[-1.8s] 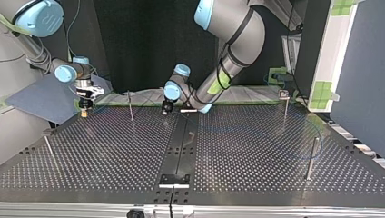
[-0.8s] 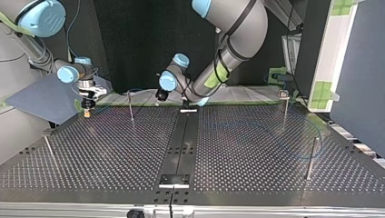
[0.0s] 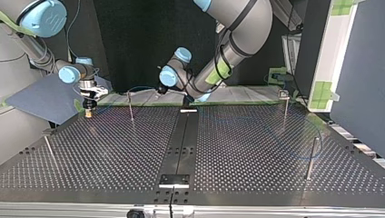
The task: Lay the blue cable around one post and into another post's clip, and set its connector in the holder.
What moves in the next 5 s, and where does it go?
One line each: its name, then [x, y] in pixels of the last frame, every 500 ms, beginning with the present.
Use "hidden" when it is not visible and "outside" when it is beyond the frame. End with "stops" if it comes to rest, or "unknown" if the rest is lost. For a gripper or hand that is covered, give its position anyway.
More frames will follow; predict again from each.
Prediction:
robot's left gripper: [158, 94] [160, 93] [160, 83] [159, 86] [161, 89] [161, 89] [161, 88] [160, 88] [160, 92] [161, 95] [161, 96]

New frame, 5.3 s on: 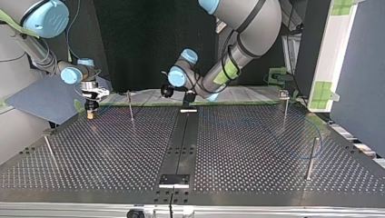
robot's left gripper: [163, 98] [163, 103] [165, 102] [160, 93] [139, 77] [136, 82] [145, 86] [151, 89] [155, 91] [151, 93] [152, 92]

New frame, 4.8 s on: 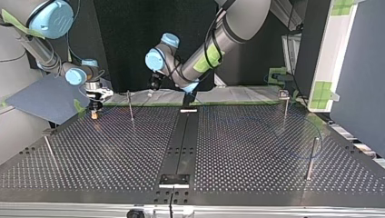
robot's left gripper: [151, 92] [152, 92] [151, 91] [151, 91] [151, 91] [152, 92] [153, 90] [150, 91] [150, 92] [160, 102] [176, 112]
robot's right gripper: [97, 115] [97, 115] [98, 115] [98, 115] [98, 115] [99, 115] [99, 115] [100, 115] [101, 115] [104, 116] [105, 116]

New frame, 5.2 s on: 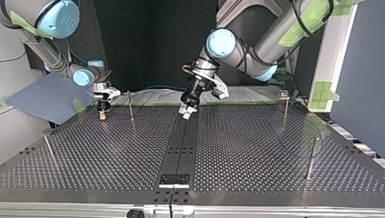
robot's left gripper: [184, 114] [195, 109] [199, 97] [204, 82] [213, 65] [219, 60] stops
robot's right gripper: [105, 115] [106, 115] [107, 115] [107, 115] [107, 116] [107, 116] [101, 119] [102, 118] [111, 120] [111, 120] [98, 123]

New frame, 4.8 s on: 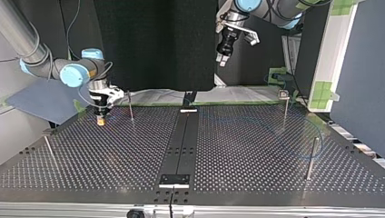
blue cable: [221, 119] [213, 121] [208, 120] [203, 118] [201, 116] stops
robot's right gripper: [104, 120] [87, 125] [68, 124] [59, 114] [53, 118] [55, 121] [49, 124] [49, 125] [50, 125] [54, 127] [50, 130]

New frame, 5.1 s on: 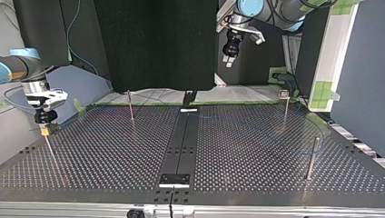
robot's right gripper: [50, 130] [50, 130] [52, 131] [52, 130] [51, 131] [51, 131] [50, 131] [49, 131] [46, 131] [44, 131] [40, 130]

